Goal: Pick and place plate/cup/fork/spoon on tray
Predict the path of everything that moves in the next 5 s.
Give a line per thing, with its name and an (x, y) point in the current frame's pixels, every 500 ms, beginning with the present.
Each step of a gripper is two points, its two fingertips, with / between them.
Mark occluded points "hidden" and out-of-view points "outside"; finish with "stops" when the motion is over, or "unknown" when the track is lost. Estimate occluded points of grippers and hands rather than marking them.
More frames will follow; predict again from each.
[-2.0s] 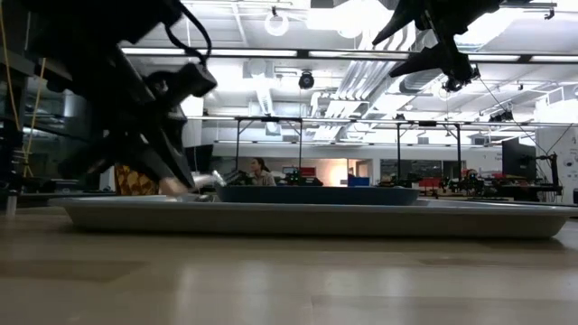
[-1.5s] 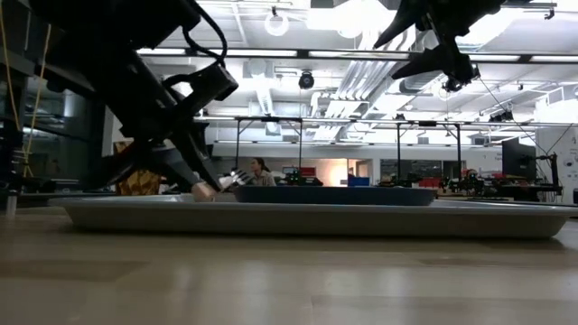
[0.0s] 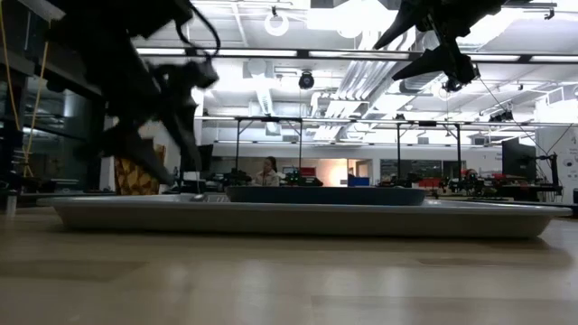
gold faceted cup: (139, 170) (139, 170) (139, 170) (138, 170) (134, 170) (164, 141) (256, 94) (346, 91) (390, 123) (389, 144) (372, 157)
robot's left gripper: (174, 187)/(198, 171) (209, 50)/(218, 25) (190, 13)/outside (159, 88)/(167, 79) (134, 153)/(147, 150) (154, 151)/(154, 151) (244, 69)/(244, 69) (355, 71)/(355, 71) (412, 101)/(412, 101) (383, 139)/(383, 139) (374, 144)/(374, 144)
robot's right gripper: (377, 50)/(393, 78) (375, 50)/(391, 78) (371, 48)/(386, 77) (371, 47)/(387, 77) (371, 47)/(387, 77) (371, 48)/(386, 77) outside outside outside outside outside

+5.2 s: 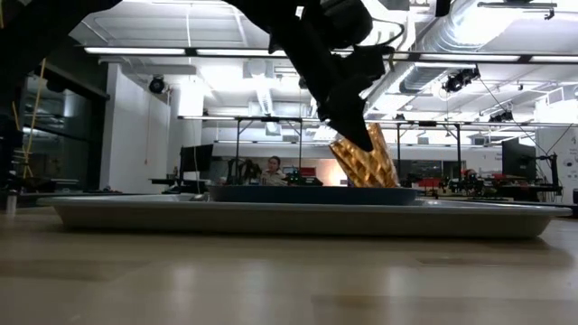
gold faceted cup: (366, 162) (370, 164) (383, 166) stops
robot's left gripper: (369, 148)/(369, 148) (369, 146)/(371, 147) (376, 139)/(385, 137) (366, 85)/(376, 73) outside outside outside outside outside outside (177, 12)/(177, 11)

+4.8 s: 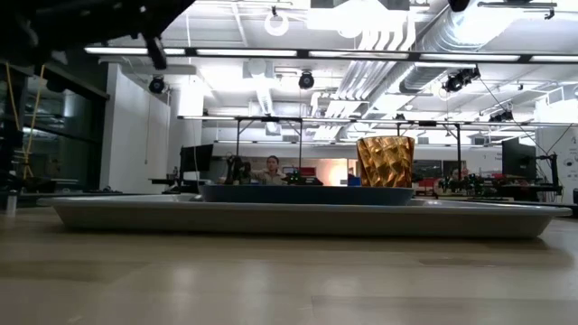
robot's left gripper: outside (164, 10)/(164, 10) (162, 19)/(162, 19) (169, 39)/(169, 39) (169, 42)/(169, 42) (170, 44)/(170, 44) (164, 39)/(164, 39) (124, 0)/outside (106, 41)/(106, 41) (102, 40)/(101, 39) (102, 40)/(101, 39)
robot's right gripper: outside outside outside outside outside (486, 63)/(486, 63) (489, 71)/(489, 71) stops

